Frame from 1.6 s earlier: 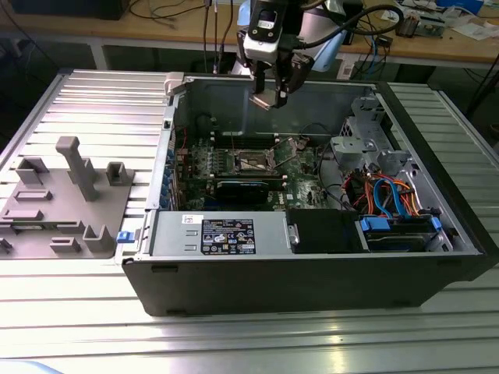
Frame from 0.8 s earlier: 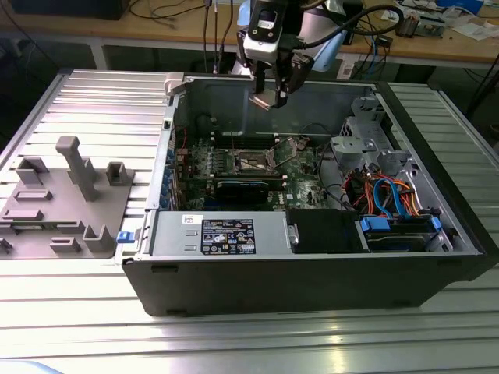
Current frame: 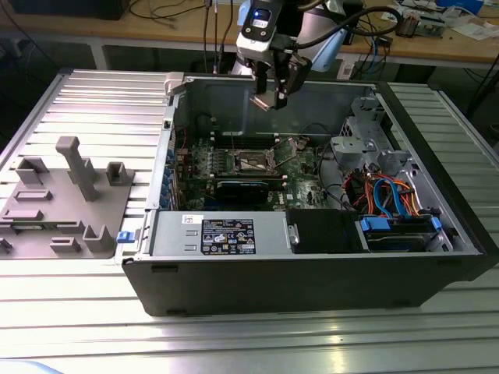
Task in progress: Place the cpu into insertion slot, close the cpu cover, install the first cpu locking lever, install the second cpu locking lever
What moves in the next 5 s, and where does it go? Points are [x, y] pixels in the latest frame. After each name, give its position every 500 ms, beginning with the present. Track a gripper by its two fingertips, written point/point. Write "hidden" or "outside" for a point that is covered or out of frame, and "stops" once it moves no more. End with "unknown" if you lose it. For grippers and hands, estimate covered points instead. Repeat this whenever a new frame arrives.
square silver CPU: [267, 100] [267, 100] [267, 101] [266, 102] [265, 102] [264, 104] [264, 106] [264, 108] stops
gripper: [278, 110]/[262, 98] [278, 111]/[263, 98] [277, 113]/[264, 99] [276, 113]/[264, 99] [273, 114]/[261, 100] [272, 116]/[262, 101] [271, 118]/[263, 104] [270, 120]/[264, 105] stops

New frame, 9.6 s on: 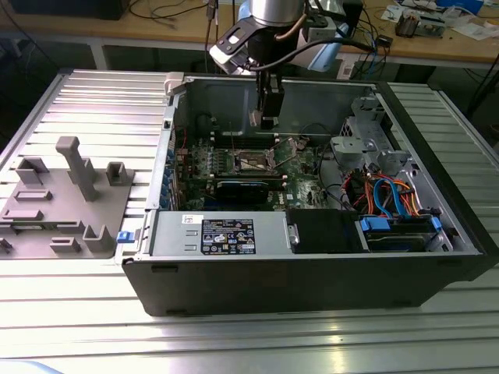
square silver CPU: [264, 118] [264, 120] [264, 122] [264, 123] [264, 124] [265, 126] [264, 128] [261, 132] [259, 136] [258, 140] [257, 143]
gripper: [266, 131]/[263, 116] [265, 133]/[263, 118] [265, 133]/[263, 118] [265, 133]/[263, 118] [266, 133]/[264, 118] [268, 135]/[266, 120] [266, 139]/[264, 124] [264, 143]/[262, 128] [261, 147]/[260, 132] [260, 151]/[258, 136] [259, 154]/[258, 139]

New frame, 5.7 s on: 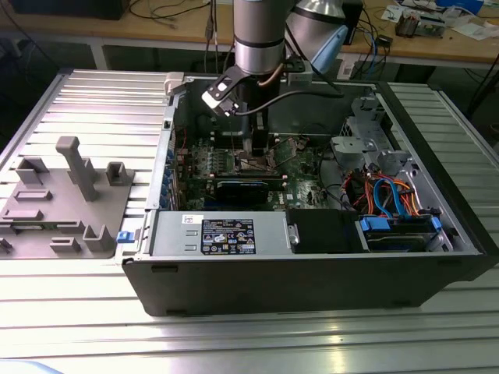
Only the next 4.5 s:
square silver CPU: [256, 146] [255, 150] [254, 154] [253, 157] stops
gripper: [257, 158]/[256, 143] [256, 162]/[255, 148] [255, 165]/[254, 151] [254, 168]/[253, 153] stops

